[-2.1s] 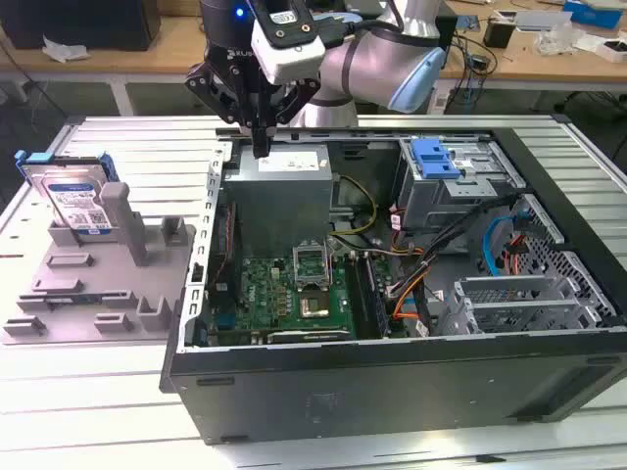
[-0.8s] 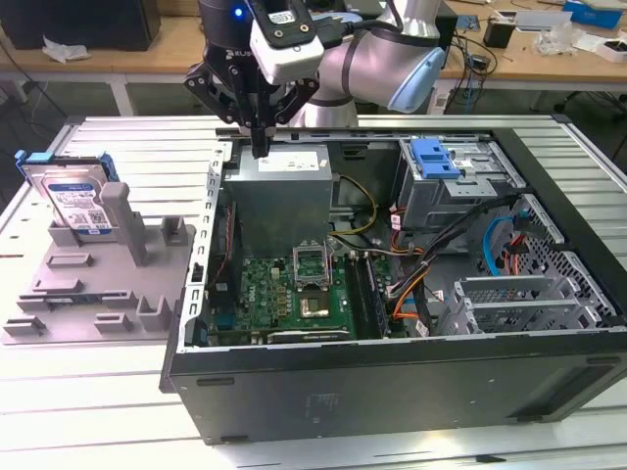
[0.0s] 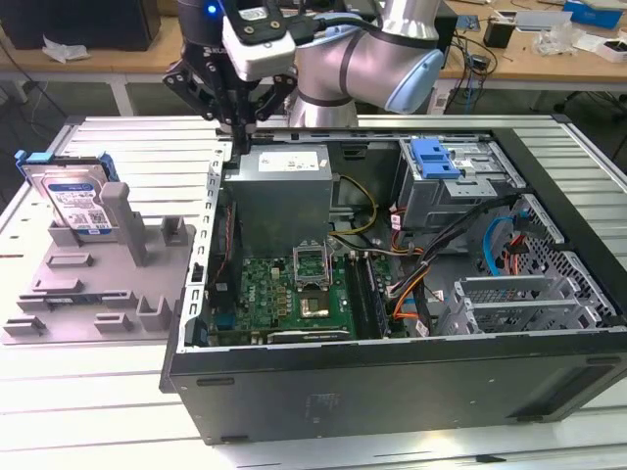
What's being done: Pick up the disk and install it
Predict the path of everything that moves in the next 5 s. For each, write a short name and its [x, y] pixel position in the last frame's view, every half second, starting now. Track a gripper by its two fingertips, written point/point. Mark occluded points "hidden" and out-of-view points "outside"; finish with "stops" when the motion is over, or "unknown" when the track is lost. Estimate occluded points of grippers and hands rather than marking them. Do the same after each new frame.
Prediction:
gripper: [244, 152]/[243, 152] [225, 147]/[224, 147] [209, 144]/[208, 144] [193, 142]/[193, 142] [172, 139]/[171, 139] [154, 137]/[153, 137] [133, 134]/[132, 134] [106, 132]/[105, 132] [85, 129]/[85, 129] [72, 122]/[71, 122] [61, 114]/[61, 114]

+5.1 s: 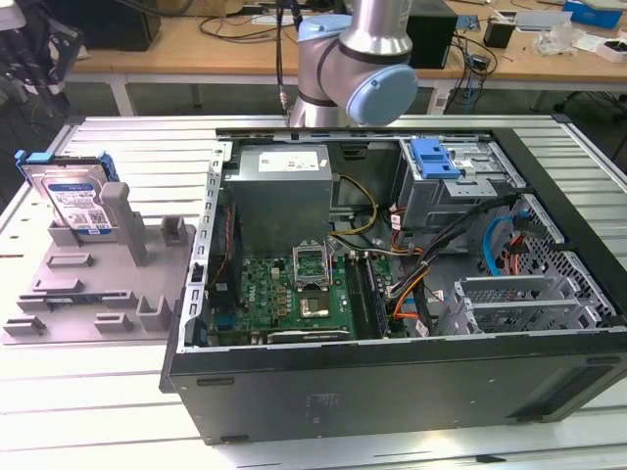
gripper: [59, 113]/[58, 113] [52, 110]/[51, 110] [52, 110]/[51, 110] [52, 110]/[51, 110] [52, 110]/[51, 110] [49, 110]/[49, 110] [43, 111]/[42, 111] [46, 111]/[33, 112] [50, 111]/[26, 112] [51, 110]/[19, 113] [50, 110]/[18, 115]

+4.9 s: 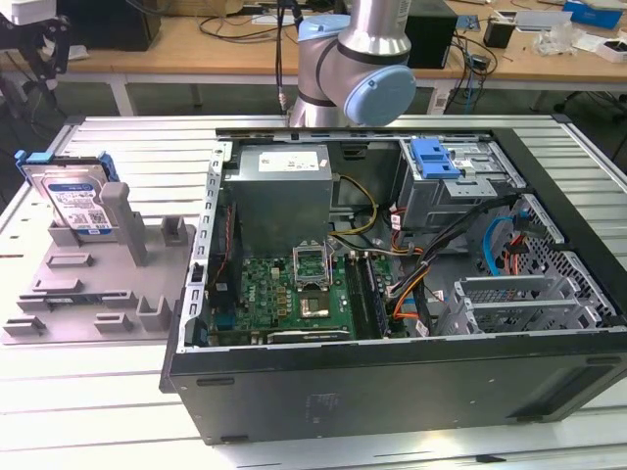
gripper: [50, 110]/[18, 114] [49, 110]/[18, 116] [48, 110]/[18, 118] [47, 111]/[18, 119] [47, 111]/[17, 120] [46, 111]/[18, 121] [45, 111]/[20, 122] [45, 111]/[21, 123] [44, 112]/[23, 125] stops

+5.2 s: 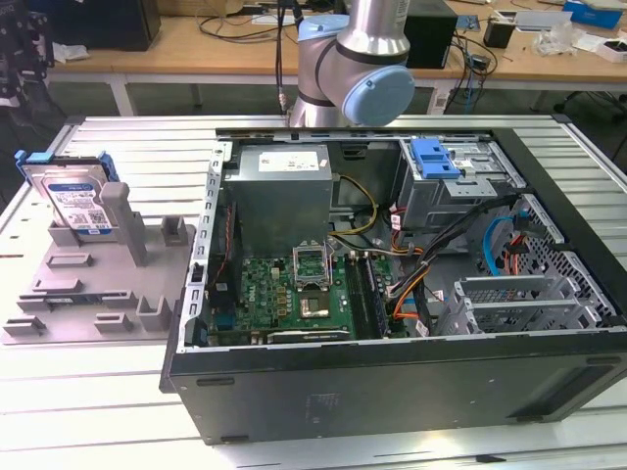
gripper: [44, 113]/[27, 127] [41, 114]/[25, 127] [39, 115]/[24, 128] [37, 117]/[24, 131] [39, 120]/[25, 133] [40, 122]/[26, 136] [41, 124]/[28, 137] [41, 126]/[27, 140] [41, 129]/[28, 143] [43, 133]/[30, 147] [45, 136]/[32, 150]

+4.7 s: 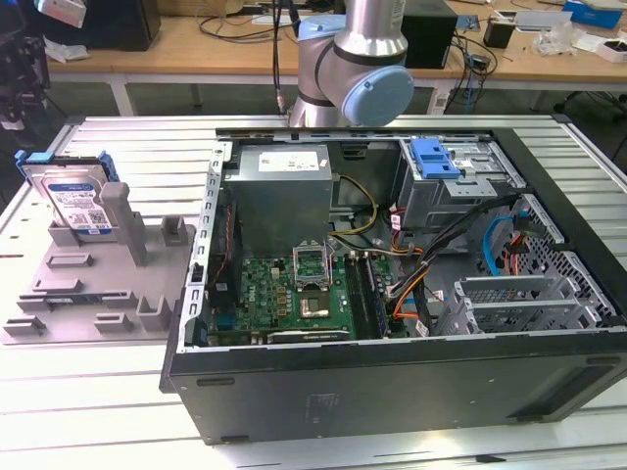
gripper: [43, 134]/[31, 148] [45, 137]/[32, 151] [46, 139]/[34, 153] [47, 142]/[35, 156] [49, 144]/[36, 158] [49, 146]/[37, 161] [50, 148]/[38, 162] [50, 149]/[38, 164] [50, 151]/[38, 165] [51, 153]/[39, 167] [52, 156]/[41, 170]

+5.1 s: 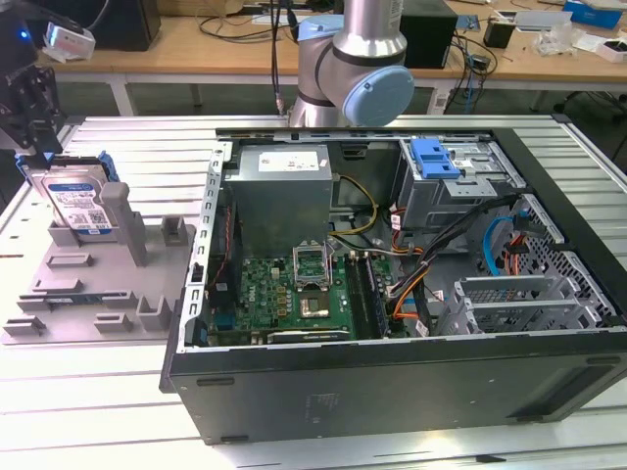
gripper: [53, 156]/[41, 171] [54, 158]/[42, 173] [55, 160]/[44, 175] [56, 163]/[45, 177] [56, 164]/[45, 179] [55, 166]/[44, 180] stops

